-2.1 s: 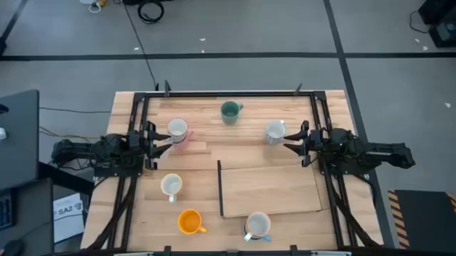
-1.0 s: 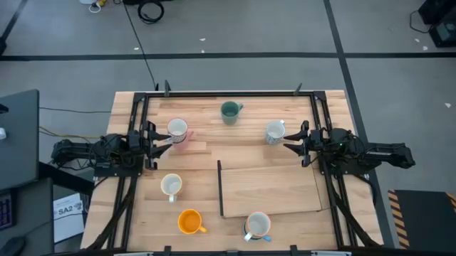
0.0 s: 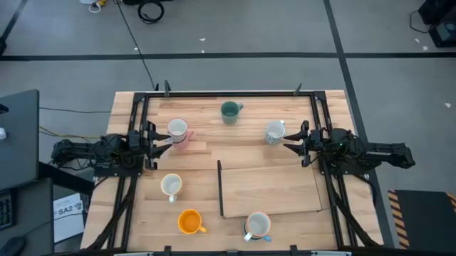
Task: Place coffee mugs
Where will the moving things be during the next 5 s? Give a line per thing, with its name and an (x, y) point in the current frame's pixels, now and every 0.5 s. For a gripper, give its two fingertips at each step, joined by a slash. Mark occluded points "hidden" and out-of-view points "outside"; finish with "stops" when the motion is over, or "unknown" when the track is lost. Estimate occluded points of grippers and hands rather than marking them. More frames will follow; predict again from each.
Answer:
white mug with blue pattern: (275, 132) (275, 132) (275, 132) (275, 132) (275, 132) (275, 132) (275, 132) (274, 133) (272, 134) (279, 145) (285, 156)
robot's right gripper: (283, 143)/(283, 137) (285, 139)/(285, 133) (290, 134)/(289, 126) (286, 118)/(289, 109) (275, 112)/(280, 102) (271, 121)/(272, 111) (272, 127)/(272, 118) (273, 125)/(273, 121) (272, 123)/(272, 123) (277, 126)/(277, 126) (283, 145)/(283, 145)

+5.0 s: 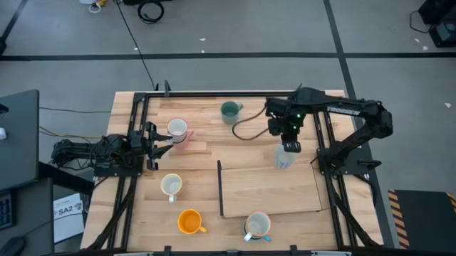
white mug with blue pattern: (285, 156) (299, 166) (307, 170) stops
robot's right gripper: (283, 145)/(283, 145) (299, 155)/(299, 155) (305, 161)/(305, 161) (305, 162)/(305, 162) (305, 163)/(305, 160) (306, 165)/(304, 159) (306, 165)/(304, 159) (299, 161)/(297, 155) (267, 165)/(265, 160) (257, 201)/(254, 195) (253, 216)/(249, 210)

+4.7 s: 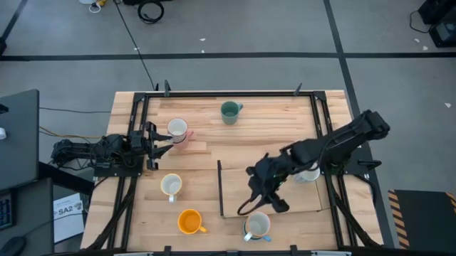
white mug with yellow pattern and orange rim: (258, 225) (258, 225) (258, 225) (258, 225) (258, 225) (258, 225) (259, 225) (261, 221) (263, 197) (264, 159) (265, 112)
robot's right gripper: (255, 210)/(251, 204) (251, 214)/(248, 208) (253, 216)/(249, 210) (254, 216)/(251, 210) (255, 217)/(251, 211) (254, 221)/(250, 215) (252, 220)/(251, 217) (253, 219)/(252, 217) (254, 203)/(254, 202) (260, 131)/(260, 130) (271, 106)/(271, 105)

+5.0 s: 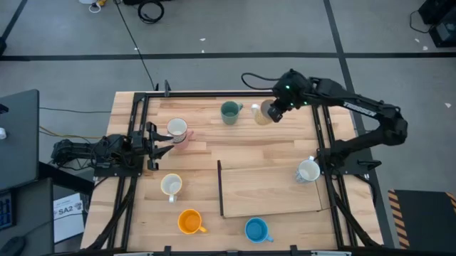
white mug with yellow pattern and orange rim: (265, 112) (266, 118) (266, 122) stops
robot's right gripper: (271, 106)/(271, 105) (267, 112)/(268, 111) (271, 112)/(272, 112) (270, 116)/(271, 116) (270, 118)/(272, 117) (269, 119)/(273, 116) (268, 118)/(273, 113) (265, 109)/(268, 102) (265, 115)/(262, 107) (262, 116)/(258, 108) (263, 121)/(260, 114)

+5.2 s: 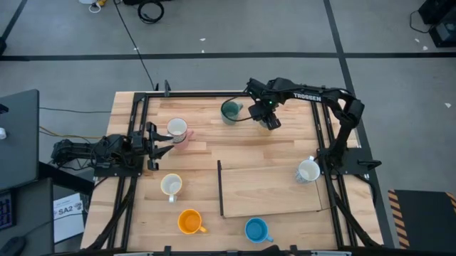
white mug with yellow pattern and orange rim: (266, 124) (266, 130) (268, 137) (274, 152) (279, 165) (283, 168) (285, 169) stops
robot's right gripper: (263, 121)/(260, 116) (264, 120)/(264, 120) (269, 129)/(269, 129) (275, 146)/(275, 146) (284, 161)/(284, 160) (288, 162)/(288, 162) (289, 163)/(289, 163) (289, 164)/(290, 162) (288, 164)/(290, 161) stops

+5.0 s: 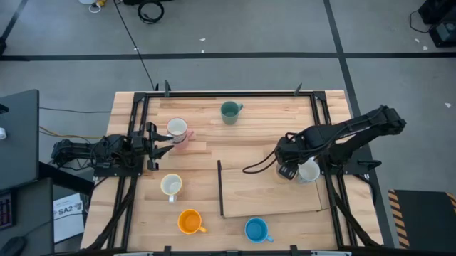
blue mug: (257, 230) (257, 230) (257, 230) (257, 230) (257, 230) (257, 229) (257, 229) (258, 229) (259, 231) (264, 231) (277, 227)
robot's right gripper: (287, 166)/(291, 158) (275, 163)/(279, 156) (255, 206)/(254, 198) (260, 228)/(262, 219) (265, 221)/(269, 213) (261, 220)/(265, 212) (260, 224)/(264, 216) (260, 224)/(263, 217) (263, 223)/(263, 221) (264, 224)/(265, 223) (285, 209)/(285, 209)

